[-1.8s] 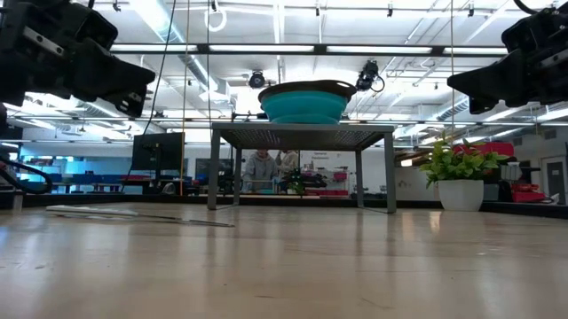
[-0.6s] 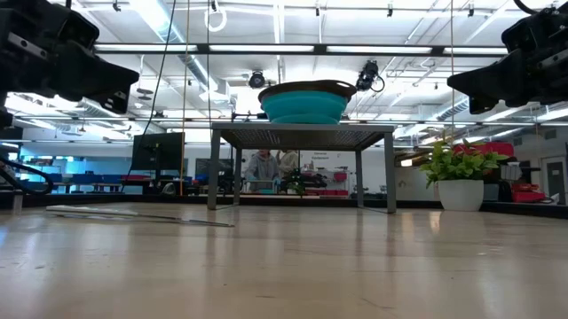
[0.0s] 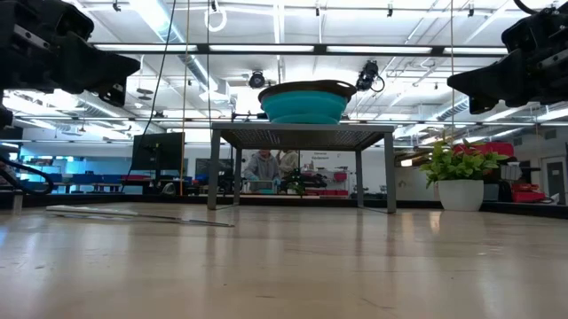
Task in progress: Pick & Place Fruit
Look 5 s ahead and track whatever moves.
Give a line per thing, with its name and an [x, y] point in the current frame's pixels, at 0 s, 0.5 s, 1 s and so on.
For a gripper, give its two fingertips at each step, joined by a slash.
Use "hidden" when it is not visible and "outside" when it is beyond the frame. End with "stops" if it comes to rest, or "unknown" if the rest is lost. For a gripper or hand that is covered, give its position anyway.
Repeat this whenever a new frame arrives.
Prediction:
robot's left gripper: [134, 68]/[134, 68] [135, 69]/[133, 67] [135, 67]/[133, 67] [135, 67]/[133, 67] [128, 62]/[126, 62] [122, 59]/[119, 59] [124, 54]/[121, 55] [116, 49]/[112, 49] [121, 28]/[121, 27] [146, 19]/[145, 18] [167, 17]/[167, 16]

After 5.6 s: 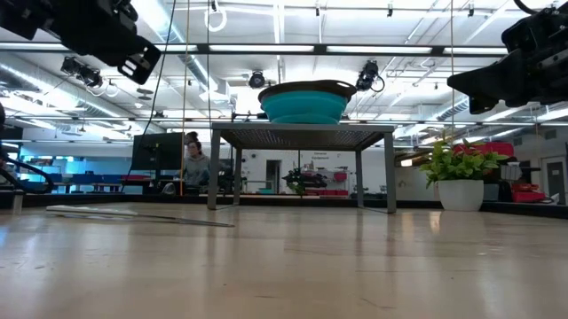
robot's left gripper: [139, 49]/[139, 49] [128, 35]/[127, 35] [133, 37]/[133, 37] [115, 84]/[114, 83] [98, 125]/[88, 121] [92, 151]/[56, 138] [96, 169]/[45, 162] [90, 187]/[43, 188] [85, 203]/[33, 210] [91, 206]/[43, 214] [86, 213]/[38, 222]

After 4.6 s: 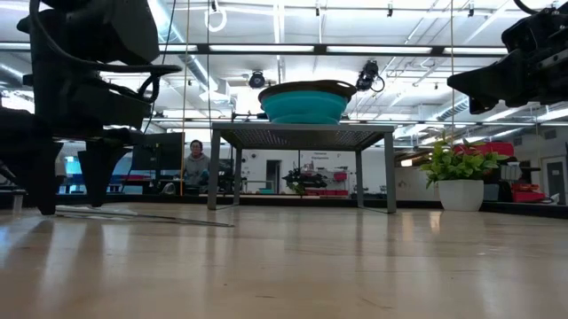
white-handled knife: [135, 215] [135, 215] [135, 215] [133, 216] [133, 216] [144, 193] [148, 170] [155, 139] [166, 107] [178, 95] [192, 87]
robot's left gripper: [93, 206]/[45, 214] [86, 213]/[38, 222] [78, 217]/[39, 220] [70, 218]/[48, 220] [69, 218]/[58, 219] [82, 198]/[72, 199] [84, 170]/[75, 169] [82, 150]/[74, 148] [119, 124]/[116, 121] [159, 88]/[161, 85] [172, 95]/[176, 92]

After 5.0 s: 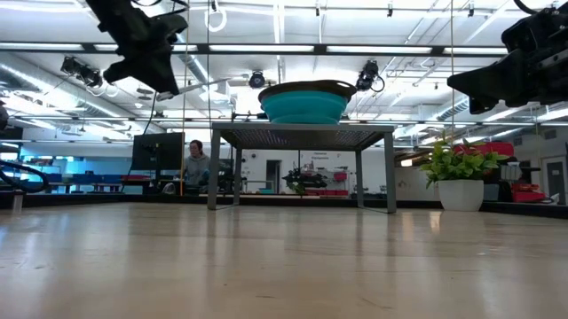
white-handled knife: [192, 87] [206, 96] [222, 96] [236, 114] [236, 115] [235, 116] [233, 118] [233, 120] [233, 122] hidden hidden
robot's left gripper: [172, 95]/[176, 92] [190, 104]/[195, 101] [216, 97]/[221, 94] [231, 117]/[237, 114] [234, 118]/[240, 114] [231, 119]/[237, 116] [230, 120]/[236, 116] [229, 122]/[236, 118] [227, 123]/[238, 117] [225, 117]/[240, 106] [227, 101]/[239, 90]

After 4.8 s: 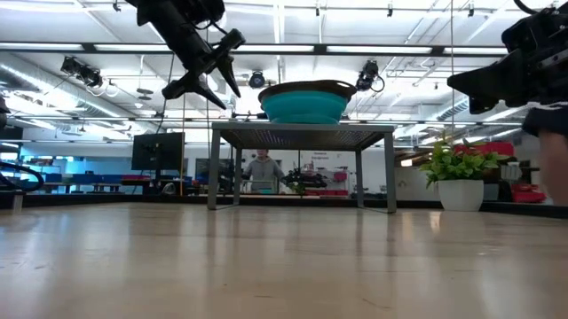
robot's left gripper: [225, 108]/[239, 97] [230, 96]/[240, 84] [231, 81]/[239, 68] [234, 56]/[239, 41] [233, 29]/[234, 22] [233, 24]/[233, 23] [219, 34]/[219, 33] [171, 50]/[171, 50] [152, 46]/[152, 46] [171, 33]/[170, 33] [168, 53]/[168, 53]

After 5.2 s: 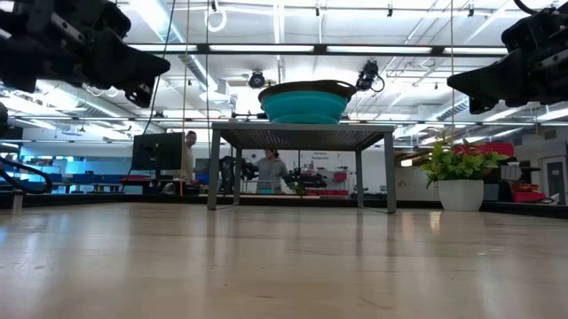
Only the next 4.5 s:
robot's left gripper: [165, 65]/[165, 65] [161, 60]/[161, 60] [151, 71]/[151, 71] [147, 73]/[147, 73] [138, 73]/[137, 73] [134, 69]/[133, 69] [134, 68]/[133, 68] stops

